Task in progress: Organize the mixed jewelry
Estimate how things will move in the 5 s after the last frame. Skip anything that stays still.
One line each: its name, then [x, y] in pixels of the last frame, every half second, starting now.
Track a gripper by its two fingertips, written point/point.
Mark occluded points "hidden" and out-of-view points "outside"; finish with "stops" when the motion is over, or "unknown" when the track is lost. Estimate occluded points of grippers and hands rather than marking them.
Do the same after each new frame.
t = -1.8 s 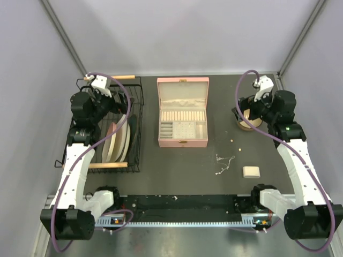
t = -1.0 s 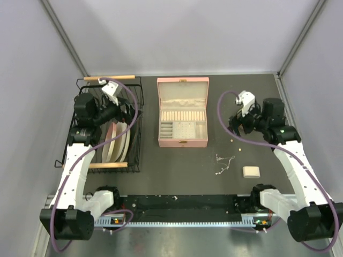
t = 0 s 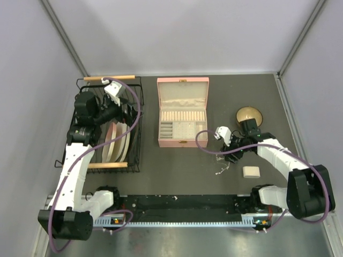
silver chain necklace: [224, 163] [224, 163] [224, 163] [224, 163] [219, 152] [213, 135] [208, 123] [203, 113] stops
robot's left gripper: [129, 100]/[143, 111] [128, 100]/[143, 111] [127, 100]/[142, 111] [127, 100]/[142, 111] [137, 103]/[151, 116] [164, 109]/[174, 124] [185, 109]/[193, 123] [195, 111]/[201, 125] [199, 113]/[203, 123] [201, 114]/[204, 121] [202, 117]/[202, 117]
robot's right gripper: [225, 159]/[229, 150] [222, 159]/[225, 150] [221, 159]/[222, 153] [218, 154]/[218, 154] [218, 142]/[218, 142] [215, 125]/[215, 125] [209, 109]/[209, 109] [205, 108]/[205, 108] stops

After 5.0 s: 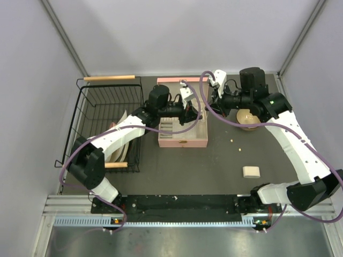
silver chain necklace: [203, 114] [201, 114] [193, 105] [187, 98] [186, 95] [184, 91] stops
robot's left gripper: [202, 117]/[202, 117] [198, 114]/[198, 114] [188, 101]/[188, 101] [179, 91]/[179, 91] [178, 87]/[178, 87] [177, 84]/[177, 84] stops
robot's right gripper: [205, 108]/[205, 108] [207, 107]/[207, 107] [202, 102]/[202, 102] [196, 88]/[196, 88] [195, 84]/[195, 84] stops

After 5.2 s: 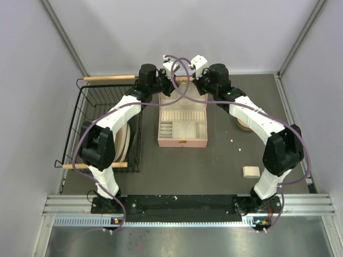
robot's left gripper: [178, 85]/[178, 85] [177, 85]/[177, 85] [172, 83]/[173, 84] [172, 83]/[173, 83] [172, 83]/[173, 83] [171, 84]/[172, 85] [170, 88]/[171, 88] [169, 93]/[170, 94] [163, 91]/[170, 98] [158, 102]/[169, 116] [159, 112]/[169, 126]
robot's right gripper: [196, 82]/[196, 82] [196, 83]/[196, 83] [200, 82]/[200, 82] [200, 83]/[200, 83] [197, 84]/[197, 84] [196, 85]/[196, 85] [195, 87]/[196, 86] [196, 96]/[200, 93] [207, 99]/[215, 93] [231, 130]/[240, 122] [237, 142]/[243, 136]

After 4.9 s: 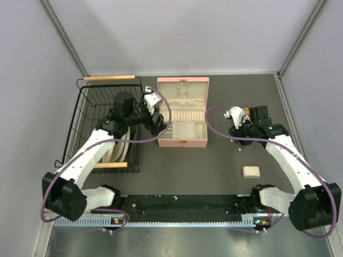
small gold earring: [240, 149] [240, 149] [240, 149] [240, 149] [240, 149] [240, 149] [240, 149] [240, 149] [236, 143] [219, 124] [199, 112]
robot's left gripper: [159, 111]/[169, 125] [159, 115]/[168, 129] [160, 117]/[168, 132] [160, 118]/[168, 132] [160, 118]/[168, 132] [160, 118]/[168, 132] [160, 118]/[168, 132] [160, 118]/[168, 132] [160, 118]/[168, 132] [175, 117]/[183, 130] [176, 101]/[187, 116]
robot's right gripper: [237, 141]/[243, 135] [243, 147]/[247, 143] [241, 150]/[243, 146] [240, 148]/[242, 145] [240, 147]/[241, 144] [240, 147]/[241, 144] [240, 149]/[241, 147] [240, 149]/[240, 148] [239, 145]/[239, 145] [216, 120]/[216, 120] [199, 112]/[199, 112]

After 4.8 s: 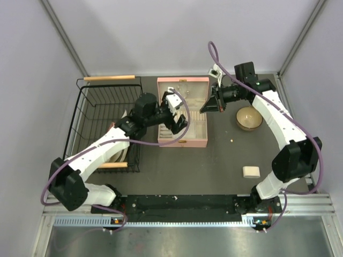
small gold earring: [200, 112] [197, 112] [196, 110] [196, 109] [195, 108] [195, 105] [194, 96] [191, 92] [188, 94] stops
robot's left gripper: [180, 108]/[189, 123] [176, 98]/[184, 118] [189, 101]/[195, 117] [194, 101]/[199, 113] [194, 103]/[198, 113] [189, 102]/[193, 112] [187, 94]/[192, 105] [187, 93]/[192, 102] [187, 92]/[191, 100] stops
robot's right gripper: [200, 111]/[200, 111] [198, 111]/[198, 111] [196, 107]/[196, 107] [196, 107]/[196, 107] [195, 107]/[195, 107] [195, 105]/[195, 105] [194, 92]/[194, 92] [190, 92]/[190, 92] [189, 92]/[189, 92] [188, 94]/[188, 94] [188, 95]/[188, 95]

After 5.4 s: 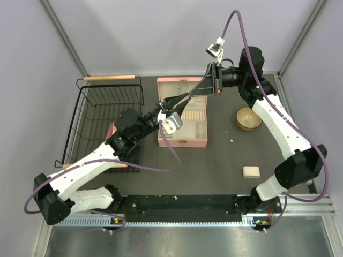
small gold earring: [189, 96] [189, 96] [189, 97] [189, 101] [189, 106] hidden hidden hidden hidden hidden hidden
robot's left gripper: [189, 94]/[191, 97] [190, 95]/[191, 96] [190, 95]/[191, 96] [189, 101]/[190, 102] [186, 104]/[187, 105] [171, 117]/[171, 118] [173, 130]/[173, 131] [179, 127]/[179, 128] stops
robot's right gripper: [188, 94]/[188, 94] [188, 94]/[188, 94] [188, 94]/[188, 94] [190, 93]/[189, 93] [201, 87]/[202, 86] [207, 93]/[208, 93] [213, 97]/[215, 97] [220, 103]/[222, 103] [220, 106]/[222, 106] stops

